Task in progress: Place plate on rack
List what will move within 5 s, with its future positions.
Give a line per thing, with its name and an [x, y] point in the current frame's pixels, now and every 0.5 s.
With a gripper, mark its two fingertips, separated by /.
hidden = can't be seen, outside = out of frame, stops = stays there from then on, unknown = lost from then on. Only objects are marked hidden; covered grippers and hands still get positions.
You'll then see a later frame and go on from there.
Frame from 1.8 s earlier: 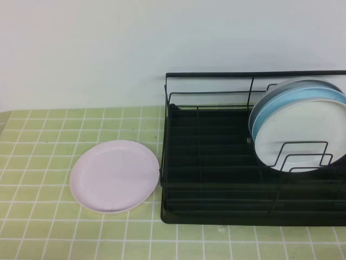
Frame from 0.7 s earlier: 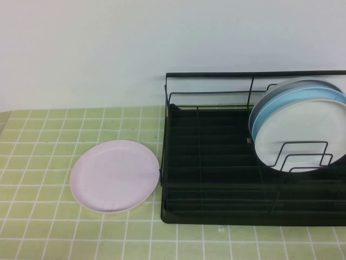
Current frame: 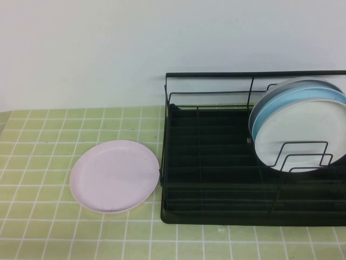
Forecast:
robot's left gripper: outside outside outside outside outside outside/[18, 90] [50, 124]/[76, 125] [64, 156]/[84, 158] [69, 167]/[88, 168] [74, 172]/[88, 173] [79, 179]/[80, 179]

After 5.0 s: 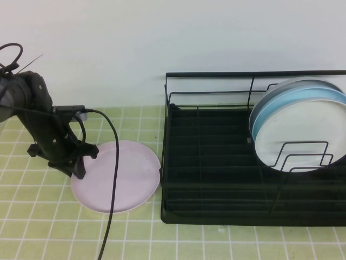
pink plate: [116, 177] [101, 168] [96, 168] [97, 171] [97, 171] [97, 171] [97, 171] [95, 161] [91, 143] [88, 126] [178, 109]
robot's left gripper: [79, 179]/[80, 179] [57, 149]/[57, 149] [45, 105]/[45, 105] [49, 151]/[70, 153] [49, 167]/[60, 168] [55, 167]/[65, 166] [54, 168]/[64, 168] [52, 185]/[62, 186] [53, 179]/[53, 179] [43, 105]/[43, 105] [124, 16]/[124, 16]

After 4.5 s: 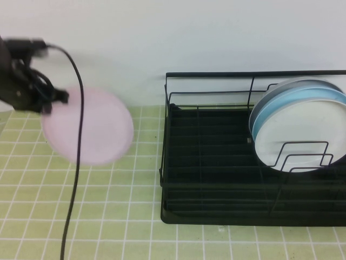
pink plate: [88, 126] [178, 109] [268, 92] [341, 77] [345, 74] hidden [328, 96] [317, 107] [311, 117] [308, 128] [304, 140]
robot's left gripper: [43, 105]/[43, 105] [124, 16]/[124, 16] [258, 20]/[258, 20] [315, 21]/[315, 21] [336, 37]/outside outside [124, 6]/[124, 6] [67, 56]/[67, 56] [73, 70]/[73, 70] stops
robot's right gripper: outside outside outside outside outside outside outside [336, 73]/[336, 73] [335, 87]/[335, 87] [326, 104]/[326, 98] [324, 111]/[326, 92]

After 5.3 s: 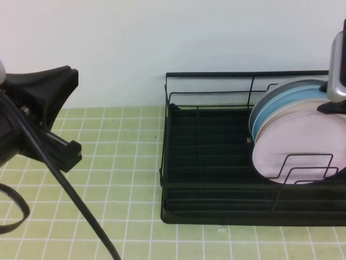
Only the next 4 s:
robot's left gripper: [75, 73]/[75, 73] [38, 78]/[38, 78] [18, 152]/[18, 152] [14, 186]/[14, 186] outside outside outside stops
robot's right gripper: [328, 105]/[330, 86] outside outside outside outside outside outside outside outside

